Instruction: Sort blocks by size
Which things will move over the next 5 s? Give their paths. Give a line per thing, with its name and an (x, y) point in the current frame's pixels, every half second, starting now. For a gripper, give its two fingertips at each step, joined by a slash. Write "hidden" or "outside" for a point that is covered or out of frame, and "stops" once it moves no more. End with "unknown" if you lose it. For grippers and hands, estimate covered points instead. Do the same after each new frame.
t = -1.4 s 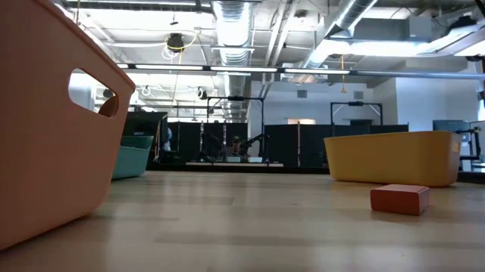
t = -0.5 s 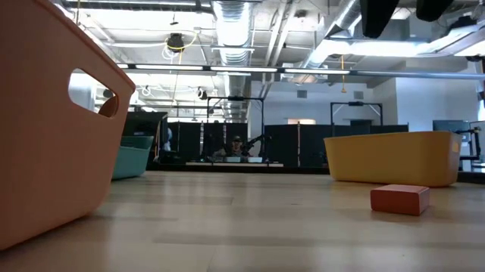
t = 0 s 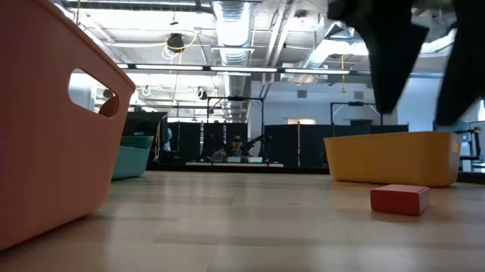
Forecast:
flat red block: (399, 199) (393, 199) (386, 198) (384, 194) (397, 196) (298, 128) (177, 15) (171, 2) (170, 1) (171, 0) (155, 4)
robot's left gripper: outside outside outside outside (119, 6)/(91, 4) (122, 6)/(97, 8) outside/(124, 7) outside outside outside outside
robot's right gripper: (440, 122)/(380, 109) (437, 140)/(386, 126) (437, 189)/(382, 172) (421, 213)/(368, 195) (417, 219)/(376, 205) (334, 159)/(311, 155) (183, 9)/(177, 33) outside/(160, 1) outside outside/(158, 1) outside/(162, 11)

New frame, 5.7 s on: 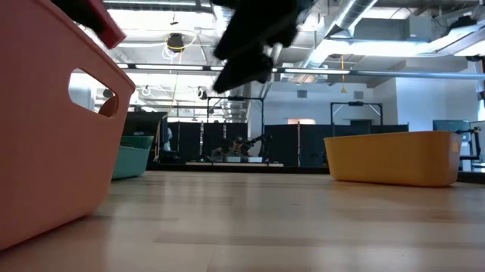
flat red block: (97, 15) (95, 80) hidden hidden hidden hidden hidden hidden hidden hidden hidden
robot's left gripper: (117, 21)/(110, 23) (109, 73)/(107, 74) (119, 97)/(118, 96) (111, 102)/(112, 99) (89, 128)/(91, 125) (91, 135)/(97, 130) (131, 118)/(135, 109) (148, 106)/(150, 96) stops
robot's right gripper: (215, 55)/(214, 89) (314, 138)/(294, 134) (273, 124)/(261, 125) (263, 31)/(263, 57) (307, 18)/(305, 54) (399, 11)/(388, 55) outside/(475, 67) outside outside outside outside

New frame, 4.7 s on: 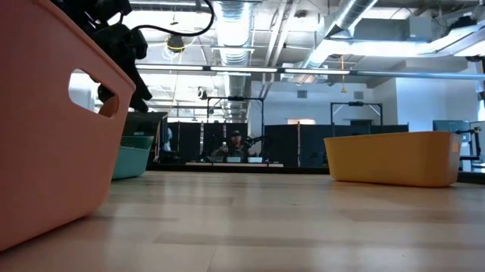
thick red block: hidden hidden hidden hidden (318, 0) hidden hidden (158, 0) (154, 1) (151, 2) (148, 2)
robot's left gripper: (148, 105)/(151, 95) (148, 106)/(150, 95) (148, 106)/(150, 95) (149, 102)/(150, 90) (174, 54)/(166, 35) (179, 30)/(170, 6) (161, 35)/(142, 12) (146, 42)/(126, 21) (142, 6)/outside (156, 2)/outside outside
robot's right gripper: outside outside outside (452, 73)/(450, 102) outside outside/(264, 20) outside outside outside outside/(135, 3) outside/(130, 5)

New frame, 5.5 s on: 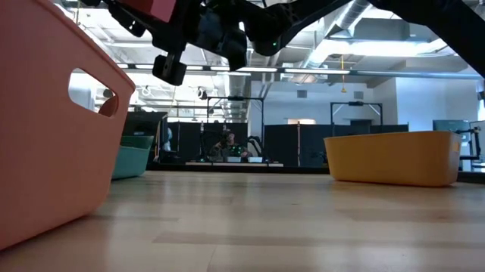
robot's left gripper: (153, 1)/outside outside outside outside outside outside outside (103, 7)/outside (120, 12)/outside (117, 4)/outside (117, 5)/outside
robot's right gripper: outside/(128, 0) outside/(128, 0) outside/(126, 4) outside/(130, 32) (209, 53)/(208, 121) (325, 88)/(299, 132) (434, 92)/(414, 116) outside outside outside outside

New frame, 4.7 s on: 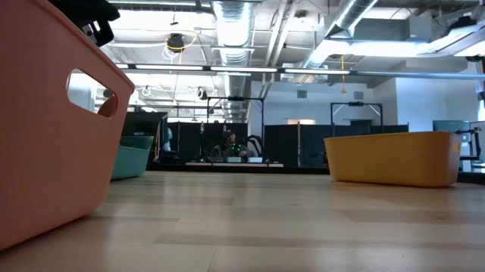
orange block: hidden hidden (483, 187) (483, 187) (483, 186) (483, 186) (482, 186) (459, 97) hidden hidden hidden
robot's left gripper: (117, 4)/outside (117, 5)/outside (117, 6)/outside (118, 5)/outside (126, 10)/outside (126, 10)/outside (125, 10)/outside (132, 0)/outside outside outside outside

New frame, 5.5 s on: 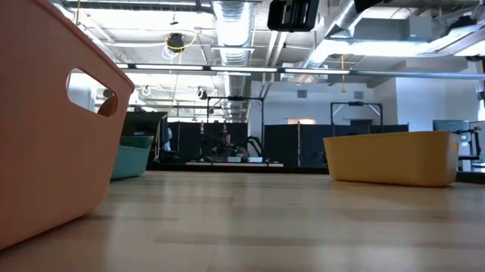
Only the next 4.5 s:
orange block: hidden hidden (141, 17) (130, 57) (119, 98) (112, 122) hidden hidden hidden hidden
robot's left gripper: outside outside (161, 7)/(156, 2) (119, 96)/(118, 95) (117, 119)/(116, 119) (120, 122)/(120, 122) (130, 120)/(131, 120) stops

